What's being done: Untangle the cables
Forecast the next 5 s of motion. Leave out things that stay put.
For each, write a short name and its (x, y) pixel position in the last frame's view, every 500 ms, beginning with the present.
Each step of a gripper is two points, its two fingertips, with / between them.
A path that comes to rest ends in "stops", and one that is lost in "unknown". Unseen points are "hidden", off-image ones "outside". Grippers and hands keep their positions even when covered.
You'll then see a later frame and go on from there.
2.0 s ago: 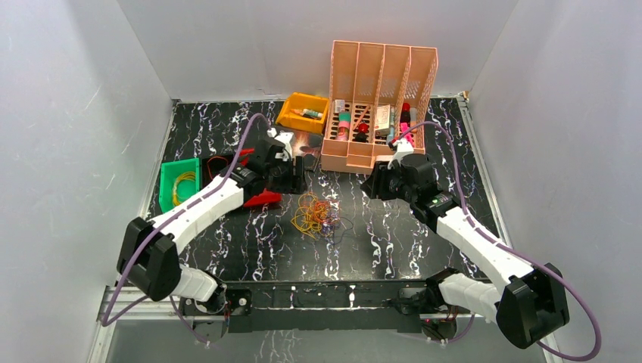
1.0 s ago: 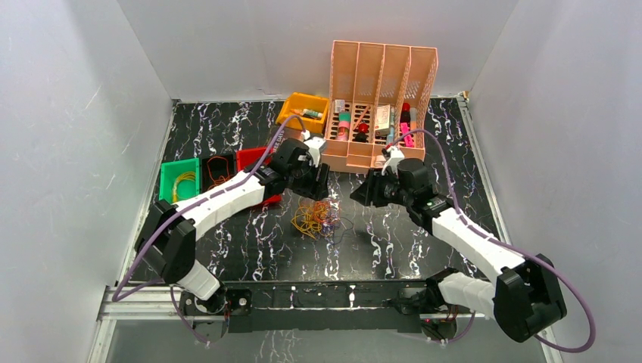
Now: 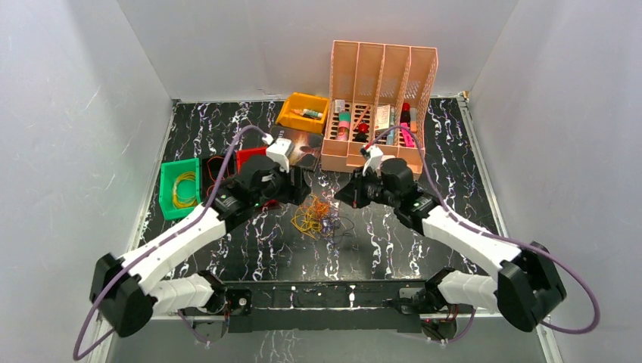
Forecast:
orange cable: (319, 208) (333, 191) (333, 191) (333, 192) (335, 193) (340, 194) (345, 196) (341, 179) (330, 154) (328, 166) (324, 179)
orange cable: (317, 213) (329, 206) (330, 208) (330, 210) (331, 211) (334, 214) (336, 217) (335, 223) (330, 231) stops
yellow cable: (308, 219) (313, 220) (313, 221) (313, 223) (315, 222) (318, 218) (321, 215) (323, 213) (322, 216) stops
robot's left gripper: (293, 184)/(310, 189) (302, 167)/(320, 182) (321, 172)/(337, 196) (329, 171)/(346, 193) (337, 194)/(342, 202) (329, 215)/(333, 221) (320, 220)/(325, 226) (309, 205)/(326, 222) (308, 195)/(326, 214) (294, 181)/(314, 205) (307, 179)/(322, 208)
robot's right gripper: (335, 195)/(335, 195) (339, 162)/(339, 162) (337, 163)/(337, 163) (334, 165)/(334, 165) (337, 161)/(337, 161) (350, 136)/(350, 136) (357, 122)/(357, 122) (357, 115)/(357, 115) (350, 121)/(350, 121) (344, 138)/(344, 138) (334, 153)/(334, 153)

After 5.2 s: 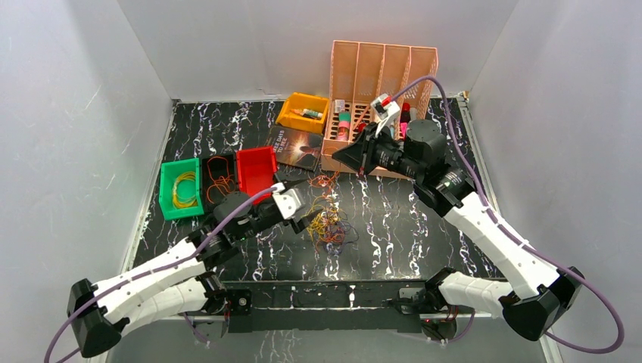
orange cable: (323, 183) (323, 184) (323, 181) (323, 178) (312, 170) (303, 170) (286, 167) (254, 163) (225, 160) (217, 162) (215, 166)
robot's left gripper: (308, 179)/(323, 208) (317, 174)/(330, 198) (324, 179)/(330, 190) (325, 185)/(326, 186) (316, 183)/(317, 184) (308, 183)/(308, 184) (298, 183)/(299, 184) (270, 156)/(271, 156) (242, 142)/(243, 142) (224, 136)/(225, 136) (216, 140)/(217, 140)
robot's right gripper: (333, 153)/(333, 153) (328, 161)/(328, 161) (326, 163)/(326, 163) (326, 164)/(326, 164) (326, 162)/(331, 159) (328, 162)/(336, 158) (332, 159)/(341, 154) (331, 161)/(341, 157) (338, 164)/(353, 158) (345, 170)/(366, 162) (347, 173)/(369, 165)

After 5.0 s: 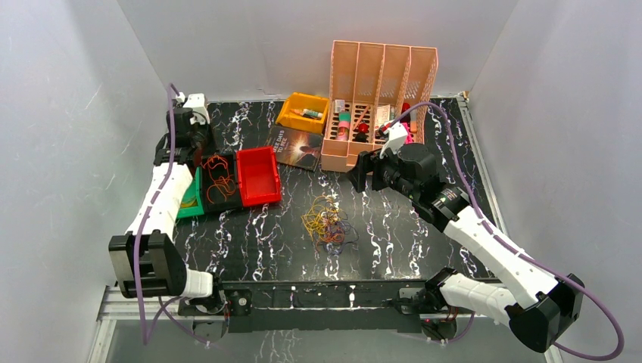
orange cable: (215, 165) (216, 178) (220, 184) (221, 185) (221, 180) stops
robot's left gripper: (213, 141)/(214, 141) (217, 159)/(218, 159) (228, 175)/(229, 175) (229, 176)/(234, 176) (213, 162)/(227, 160) (202, 152)/(230, 146) (204, 162)/(232, 151) (208, 172)/(234, 158) (215, 160)/(242, 150) (272, 172)/(298, 172) (308, 204)/(329, 208)
robot's right gripper: (346, 173)/(369, 165) (345, 175)/(367, 167) (343, 181)/(365, 173) (342, 182)/(363, 174) (340, 183)/(361, 175) (340, 189)/(361, 181) (341, 195)/(362, 188) (341, 195)/(361, 189) (342, 194)/(363, 188) (342, 196)/(363, 190) (353, 192)/(376, 190)

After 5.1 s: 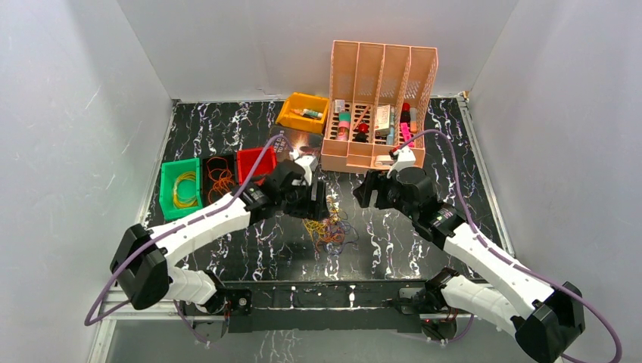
orange cable: (330, 231) (329, 233) (329, 235) (328, 234) (329, 226) (332, 214) (333, 208) (335, 199) (331, 178) (320, 169) (322, 174)
robot's left gripper: (308, 210)/(328, 213) (321, 222)/(332, 224) (324, 225)/(330, 226) (327, 218)/(328, 218) (331, 192)/(332, 193) (331, 186)/(332, 187) (333, 186)/(334, 187) (337, 169)/(338, 170) (317, 126)/(318, 127) (315, 140)/(316, 140) (317, 139)/(318, 139)
robot's right gripper: (354, 191)/(377, 188) (354, 189)/(377, 187) (354, 190)/(377, 188) (354, 190)/(377, 188) (350, 192)/(371, 187) (340, 194)/(357, 184) (329, 192)/(344, 183) (331, 195)/(348, 193) (339, 210)/(357, 208) (341, 193)/(357, 182) (332, 199)/(341, 182)

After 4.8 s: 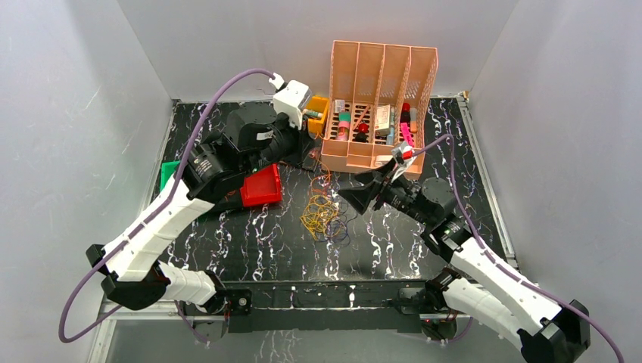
orange cable: (321, 174) (323, 174) (323, 173) (322, 173) (321, 173) (317, 172) (304, 164) (257, 159) (237, 152) (223, 154) (219, 166)
robot's left gripper: (315, 141)/(317, 142) (318, 138)/(319, 139) (319, 140)/(320, 140) (319, 142)/(320, 143) (314, 139)/(315, 140) (301, 128)/(302, 128) (287, 125)/(288, 125) (272, 125)/(274, 125) (223, 111)/(225, 111) (200, 110)/(201, 110) (205, 135)/(206, 135)
robot's right gripper: (339, 189)/(353, 175) (330, 197)/(338, 180) (325, 194)/(330, 184) (326, 190)/(327, 187) (326, 190)/(326, 190) (332, 213)/(332, 213) (330, 208)/(332, 205) (329, 205)/(335, 195) (331, 208)/(339, 199) stops

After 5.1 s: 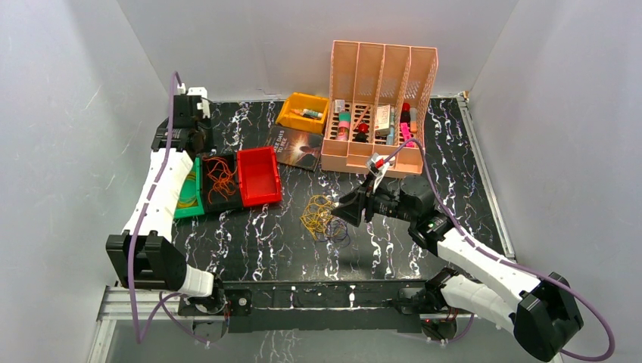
orange cable: (219, 169) (218, 160) (218, 162) (219, 174) (221, 184) (222, 185) hidden hidden (219, 178) stops
robot's left gripper: (203, 144)/(204, 144) (192, 118)/(194, 118) (195, 127)/(196, 127) (204, 152)/(205, 152) (223, 180)/(224, 180) (221, 183)/(226, 182) (203, 163)/(217, 161) (259, 170)/(272, 169) (305, 187)/(318, 190) (313, 189)/(325, 192) (302, 198)/(314, 199)
robot's right gripper: (331, 210)/(339, 199) (330, 211)/(338, 200) (330, 211)/(338, 200) (329, 212)/(337, 202) (329, 212)/(337, 202) (329, 212)/(338, 201) (336, 204)/(349, 197) (346, 201)/(363, 198) (347, 205)/(364, 203) stops

